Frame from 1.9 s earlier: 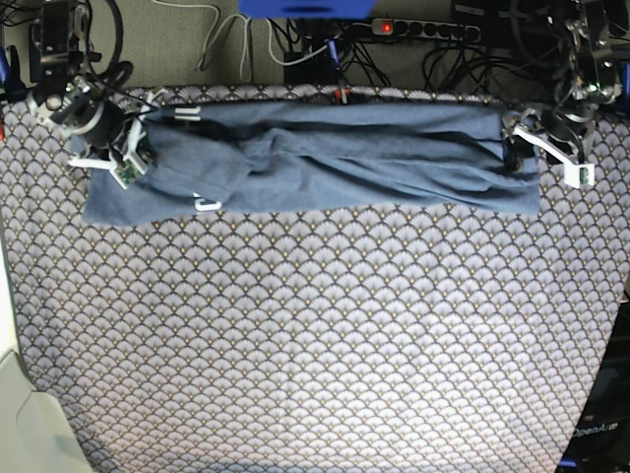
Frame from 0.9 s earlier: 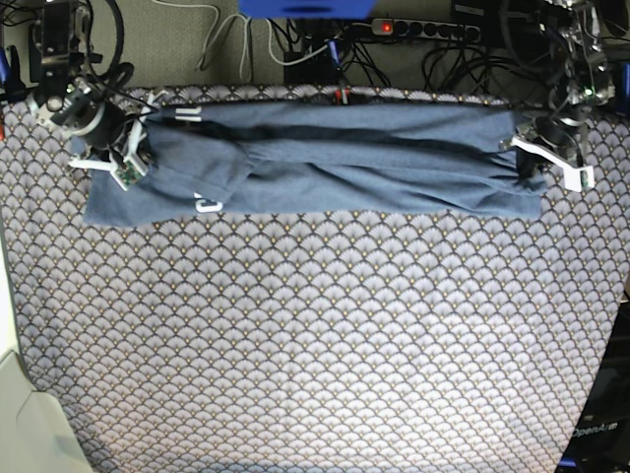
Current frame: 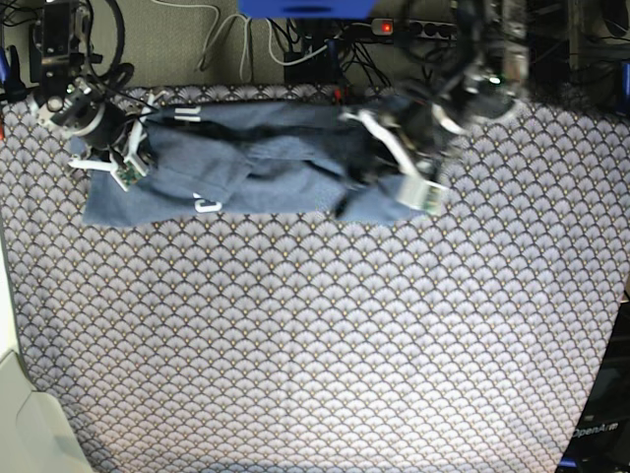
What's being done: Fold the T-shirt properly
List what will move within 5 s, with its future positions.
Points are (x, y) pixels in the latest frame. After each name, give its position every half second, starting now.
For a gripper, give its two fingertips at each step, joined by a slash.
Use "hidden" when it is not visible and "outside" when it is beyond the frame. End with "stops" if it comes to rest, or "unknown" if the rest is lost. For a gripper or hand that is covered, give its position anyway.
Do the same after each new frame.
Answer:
robot's left gripper: (352, 175)/(348, 173) (297, 180)/(293, 179) (276, 177)/(272, 175) (298, 205)/(243, 178) (412, 209)/(358, 198) (419, 204)/(365, 194) (419, 204)/(366, 193) (424, 207)/(370, 196) (424, 209)/(370, 197) (455, 213)/(402, 207) (495, 214)/(441, 213)
robot's right gripper: (153, 157)/(151, 159) (153, 157)/(151, 158) (153, 156)/(151, 158) (151, 157)/(149, 158) (135, 163)/(133, 164) (127, 171)/(106, 186) (110, 178)/(90, 189) (110, 180)/(90, 190) (110, 173)/(90, 183) (106, 170)/(87, 179) (118, 169)/(98, 177)

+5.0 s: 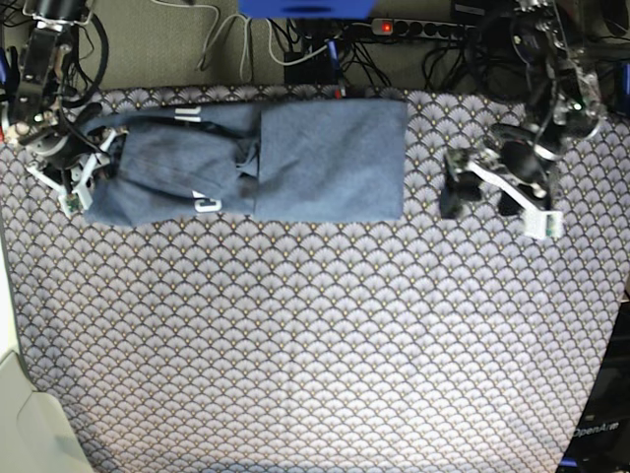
blue T-shirt with white lettering: (246, 162) (258, 162) (263, 162) (276, 162) (300, 163) (316, 163) stops
robot's left gripper: (495, 214)/(441, 213) (559, 198)/(512, 210) (595, 176)/(553, 193) (607, 165)/(567, 184) (607, 164)/(567, 183) (606, 159)/(566, 178) (605, 159)/(565, 178) (603, 162)/(561, 178) (599, 162)/(555, 172) (596, 156)/(554, 167) (597, 156)/(554, 168)
robot's right gripper: (118, 169)/(98, 177) (134, 172)/(131, 174) (141, 201)/(137, 203) (237, 161)/(234, 164) (316, 162)/(314, 166) (347, 174)/(345, 177) (358, 179)/(356, 182) (385, 160)/(373, 183) (356, 189)/(345, 216) (341, 184)/(330, 210) (281, 279)/(263, 304)

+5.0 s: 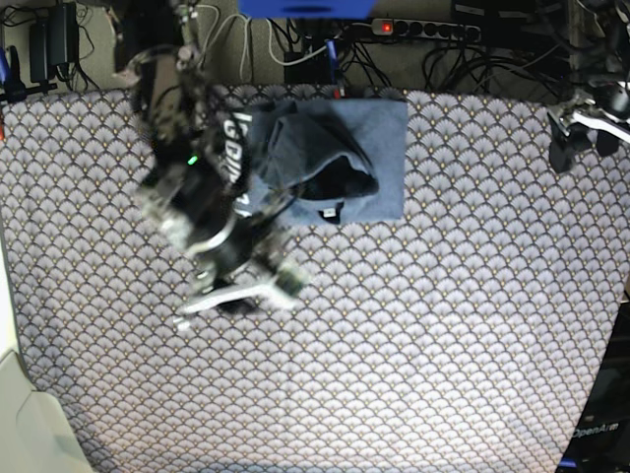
blue T-shirt with white lettering: (319, 162) (319, 162) (319, 162) (319, 162) (319, 162) (318, 165) (318, 168) (317, 172) (312, 176) (307, 181) (301, 186)
robot's left gripper: (597, 156)/(554, 168) (597, 162)/(554, 174) (597, 162)/(555, 174) (591, 156)/(548, 167) (541, 160)/(496, 163) (460, 149)/(457, 148) (399, 113)/(399, 112) (381, 136)/(380, 136) (381, 215)/(380, 215) (440, 160)/(440, 160) (362, 157)/(362, 157)
robot's right gripper: (281, 279)/(263, 304) (204, 199)/(202, 201) (291, 162)/(290, 164) (338, 167)/(337, 169) (332, 215)/(331, 217) (229, 222)/(227, 224) (204, 231)/(202, 233) (204, 227)/(202, 228) (200, 223)/(198, 224) stops

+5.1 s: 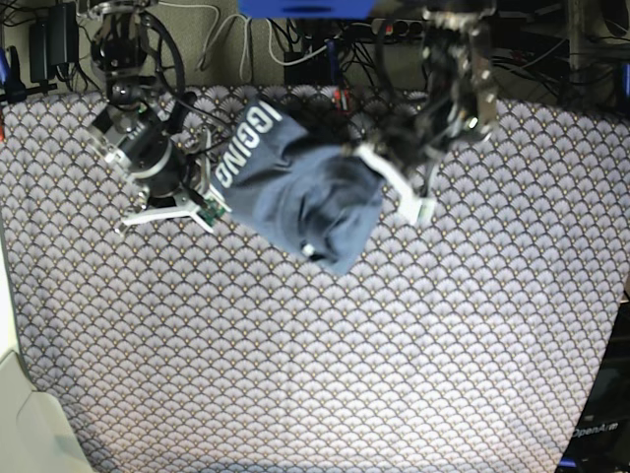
blue T-shirt with white lettering: (300, 187) (281, 218) (282, 222) (286, 221) (287, 218) (287, 216) (287, 216) (285, 221) (281, 230) stops
robot's left gripper: (350, 178)/(349, 178) (326, 265)/(325, 265) (356, 271)/(355, 271) (511, 230)/(511, 230) (566, 165)/(566, 165) (576, 157)/(576, 158) (581, 152)/(581, 153) (586, 154)/(586, 154) (585, 149)/(585, 150) (584, 150)/(584, 150) (579, 145)/(579, 146)
robot's right gripper: (200, 211)/(198, 212) (201, 190)/(199, 192) (235, 169)/(234, 171) (218, 198)/(216, 199) (329, 183)/(327, 185) (338, 154)/(337, 156) (319, 235)/(318, 237) (323, 237)/(322, 239) (294, 288)/(293, 290) (287, 213)/(286, 215) (254, 181)/(253, 183)

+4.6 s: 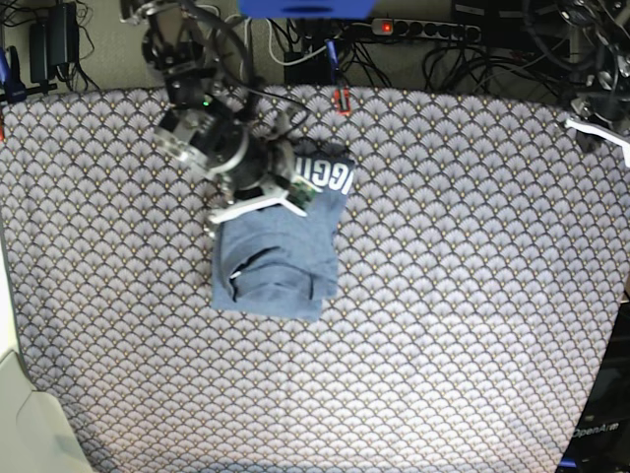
blue T-shirt with white lettering: (279, 234) (279, 234) (279, 234) (275, 232) (270, 231) (266, 229) stops
robot's left gripper: (583, 150)/(582, 150) (579, 137)/(579, 137) (580, 134)/(580, 134) (579, 132)/(579, 132) (579, 132)/(578, 132) (580, 133)/(580, 133) (612, 98)/(612, 98) (482, 30)/(481, 30) outside (427, 3)/(426, 3) unknown
robot's right gripper: (289, 198)/(287, 200) (247, 184)/(246, 186) (324, 157)/(323, 159) (378, 188)/(377, 190) (345, 170)/(344, 172) (316, 149)/(315, 151) (279, 96)/(278, 98) (197, 21)/(195, 22) (210, 4)/(208, 4) (186, 24)/(185, 24) unknown

